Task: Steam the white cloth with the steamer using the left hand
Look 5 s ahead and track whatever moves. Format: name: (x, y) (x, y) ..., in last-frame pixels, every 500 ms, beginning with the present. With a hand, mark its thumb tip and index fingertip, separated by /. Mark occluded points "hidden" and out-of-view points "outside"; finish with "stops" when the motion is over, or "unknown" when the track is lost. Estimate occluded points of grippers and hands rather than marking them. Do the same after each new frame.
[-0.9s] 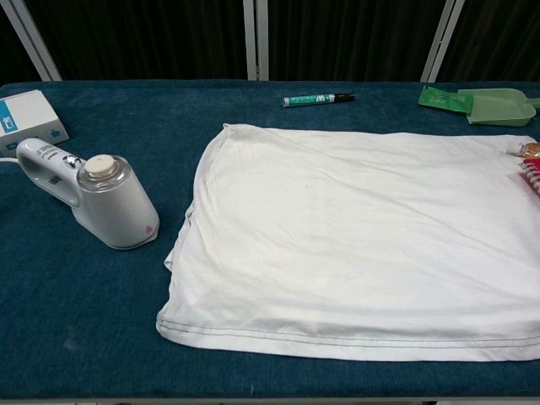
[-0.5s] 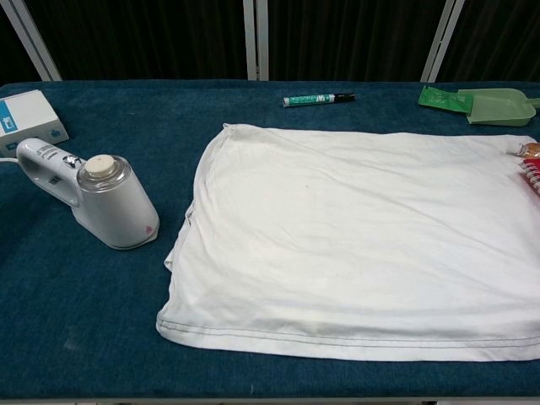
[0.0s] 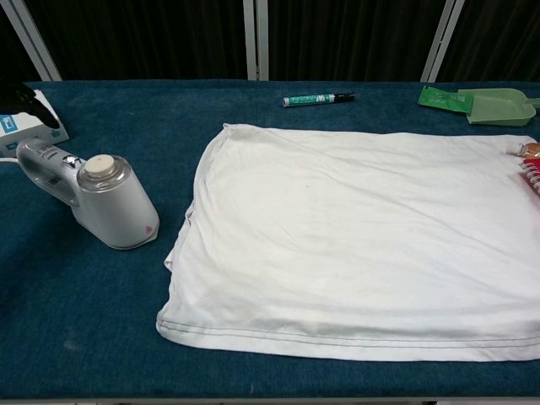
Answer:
white handheld steamer: (95, 194) (95, 194) (95, 195) (98, 198) (97, 200) (103, 173) (207, 179) (253, 183) (224, 160) (205, 149) (212, 175)
left robot hand: (0, 178)/(58, 127) (30, 204)/(82, 158) (40, 211)/(86, 161) (53, 219)/(89, 169) (59, 225)/(79, 180) (73, 204)/(87, 152) (177, 213)/(192, 160) (234, 213)/(241, 166) (213, 186)/(208, 147) (198, 169)/(188, 134) (207, 186)/(198, 157)
right robot hand: outside outside outside outside outside outside (538, 268)/(515, 232) (538, 272)/(514, 237) (538, 270)/(518, 234) (538, 262)/(526, 225) (538, 262)/(530, 225)

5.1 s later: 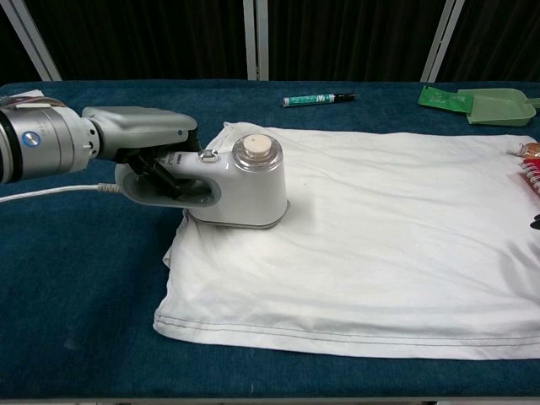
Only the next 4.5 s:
white handheld steamer: (214, 181) (238, 208) (252, 235) (260, 205) (277, 237) (213, 185) (93, 162) (68, 171) stops
left robot hand: (209, 191)/(202, 163) (231, 216)/(225, 187) (244, 242)/(238, 207) (255, 213)/(246, 183) (272, 244)/(264, 212) (209, 196)/(194, 164) (89, 173)/(65, 147) (44, 166)/(35, 143) (22, 161)/(25, 132) outside

